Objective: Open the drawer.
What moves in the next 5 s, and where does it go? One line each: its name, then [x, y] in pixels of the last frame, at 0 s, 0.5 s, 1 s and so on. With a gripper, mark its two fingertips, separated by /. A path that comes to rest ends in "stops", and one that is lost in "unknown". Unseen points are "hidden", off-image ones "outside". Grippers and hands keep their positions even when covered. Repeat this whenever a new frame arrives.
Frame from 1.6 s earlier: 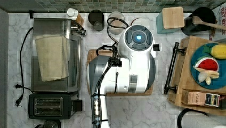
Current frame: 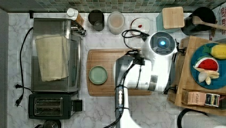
gripper: [155, 63]/[138, 56] [175, 61]/[159, 54] [187, 60]/[170, 54] [188, 61]/[170, 56] [185, 68]/[168, 64] [180, 71]/[164, 67] [179, 68]/[163, 63] [177, 68]/[162, 64] [175, 70]/[161, 65] [174, 70]/[161, 65] [173, 69]/[159, 64]

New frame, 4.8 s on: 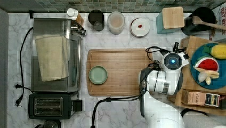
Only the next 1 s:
wooden drawer with black handle: [197, 74] [187, 72] [177, 70]
gripper: [174, 70]/[160, 65] [167, 67]/[154, 62] [155, 64]/[143, 57]

